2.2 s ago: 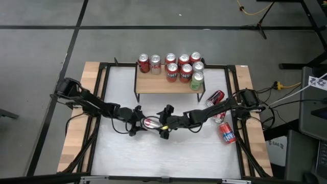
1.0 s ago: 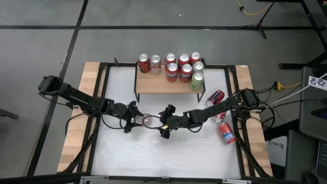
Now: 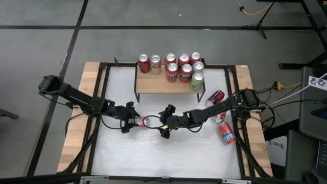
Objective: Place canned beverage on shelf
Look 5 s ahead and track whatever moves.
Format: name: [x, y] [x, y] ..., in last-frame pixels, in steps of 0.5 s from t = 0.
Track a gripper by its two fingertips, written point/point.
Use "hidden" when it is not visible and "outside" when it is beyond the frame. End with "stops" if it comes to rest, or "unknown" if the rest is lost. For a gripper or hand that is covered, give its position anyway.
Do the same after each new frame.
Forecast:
silver Diet Coke can: [140, 122] [140, 122] [140, 122] [140, 123] [139, 125] [141, 125] [147, 122] [151, 120] stops
robot's left gripper: [140, 117]/[139, 126] [141, 117]/[140, 126] [141, 115]/[140, 126] [139, 118]/[138, 129] [138, 117]/[137, 128] [139, 120]/[138, 130] [146, 121]/[145, 130] [150, 116]/[150, 124] [149, 120]/[149, 129] [151, 120]/[151, 129] [154, 116]/[154, 125]
robot's right gripper: [155, 127]/[159, 114] [155, 127]/[159, 114] [155, 127]/[159, 114] [155, 127]/[159, 114] [155, 127]/[159, 114] [155, 127]/[159, 114] [159, 126]/[162, 113] [158, 122]/[163, 109] [157, 121]/[162, 109] [156, 120]/[161, 108] [154, 124]/[159, 111]

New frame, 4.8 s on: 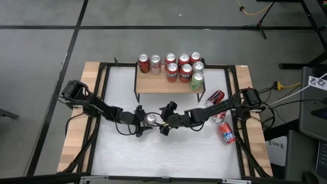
silver Diet Coke can: [151, 121] [153, 119] [154, 120] [154, 122] [154, 122] [154, 122] [153, 122] [153, 122] [153, 121] [153, 113] [154, 94]
robot's left gripper: [153, 118]/[153, 127] [155, 116]/[156, 126] [159, 117]/[159, 127] [159, 120]/[158, 130] [159, 120]/[158, 131] [159, 120]/[158, 131] [159, 120]/[158, 131] [159, 119]/[158, 131] [159, 120]/[158, 133] [157, 121]/[156, 133] [154, 126]/[152, 139]
robot's right gripper: [155, 122]/[160, 110] [152, 126]/[155, 113] [151, 128]/[153, 114] [153, 129]/[154, 117] [153, 129]/[154, 118] [153, 128]/[153, 118] [152, 128]/[153, 117] [152, 128]/[153, 117] [151, 126]/[153, 115] [151, 120]/[153, 109] [149, 93]/[155, 83]

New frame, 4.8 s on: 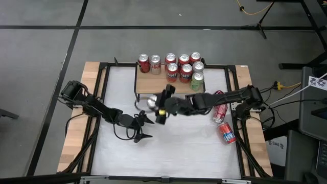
silver Diet Coke can: [153, 104] [155, 80] [155, 79] [155, 78] [155, 79] [156, 78] [156, 78] [156, 77] [157, 75] stops
robot's right gripper: [150, 107]/[154, 96] [151, 81]/[158, 73] [151, 77]/[158, 70] [151, 78]/[158, 71] [150, 79]/[159, 70] [148, 75]/[157, 66] [147, 100]/[153, 87] [147, 99]/[154, 88] [148, 91]/[156, 80] [148, 92]/[155, 81] [158, 112]/[163, 98]

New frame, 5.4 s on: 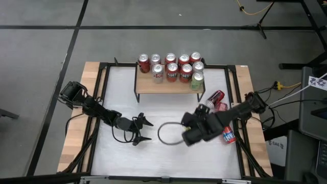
orange-red can with blue logo: [227, 133] hidden hidden hidden [227, 133] [227, 133] hidden hidden [200, 135] [171, 128] hidden
robot's right gripper: [186, 127]/[193, 114] [205, 131]/[213, 119] [219, 136]/[228, 127] [223, 136]/[233, 129] [221, 135]/[232, 129] [220, 136]/[230, 129] [221, 136]/[230, 129] [217, 140]/[226, 134] [196, 143]/[202, 136] [170, 132]/[170, 121] [175, 131]/[170, 122]

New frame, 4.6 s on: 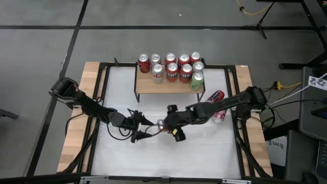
robot's left gripper: [154, 125]/[152, 136] [152, 123]/[154, 132] [152, 121]/[154, 130] [152, 121]/[154, 130] [154, 125]/[155, 135] [157, 127]/[161, 137] [156, 121]/[162, 130] [155, 123]/[161, 132] [154, 124]/[160, 133] stops
robot's right gripper: [168, 133]/[166, 122] [176, 131]/[171, 122] [177, 131]/[171, 123] [177, 132]/[170, 122] [183, 128]/[179, 115] [186, 130]/[185, 118] [182, 135]/[180, 123] [178, 137]/[177, 124] [173, 137]/[172, 124] [170, 138]/[168, 124] [170, 138]/[169, 125]

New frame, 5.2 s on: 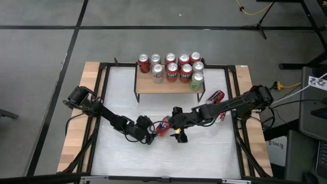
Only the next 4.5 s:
robot's left gripper: [153, 126]/[159, 135] [152, 124]/[157, 135] [151, 124]/[156, 135] [149, 121]/[154, 132] [151, 120]/[156, 130] [151, 120]/[156, 131] [149, 121]/[154, 131] [148, 120]/[153, 130] [150, 119]/[156, 128] [149, 117]/[155, 127]
robot's right gripper: [170, 139]/[169, 125] [171, 139]/[169, 126] [174, 139]/[172, 126] [178, 135]/[177, 122] [179, 138]/[178, 125] [177, 139]/[176, 127] [175, 140]/[173, 127] [171, 141]/[170, 128] [166, 142]/[163, 128] [166, 141]/[163, 127]

